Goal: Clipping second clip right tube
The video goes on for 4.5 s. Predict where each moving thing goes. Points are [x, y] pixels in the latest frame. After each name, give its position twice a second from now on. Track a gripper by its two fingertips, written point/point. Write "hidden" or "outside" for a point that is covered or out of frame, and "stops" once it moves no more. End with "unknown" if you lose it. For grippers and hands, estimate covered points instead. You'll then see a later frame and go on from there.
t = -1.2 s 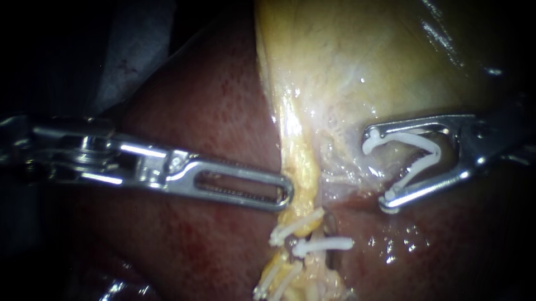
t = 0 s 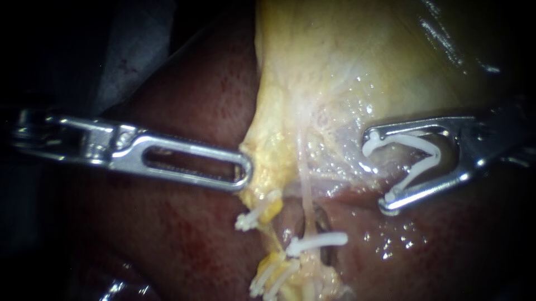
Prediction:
white surgical clip: [403, 164] [391, 182] [380, 200] [362, 210] [343, 217] [326, 218] [312, 218] [311, 219] stops
right gripper: [366, 135]/[382, 209] [355, 156]/[369, 226] [345, 177]/[355, 242] [328, 187]/[338, 250] [310, 195]/[321, 254] [295, 192]/[300, 252] [283, 192]/[283, 249] [280, 204]/[281, 244] [277, 217]/[278, 239] [276, 224]/[277, 237]

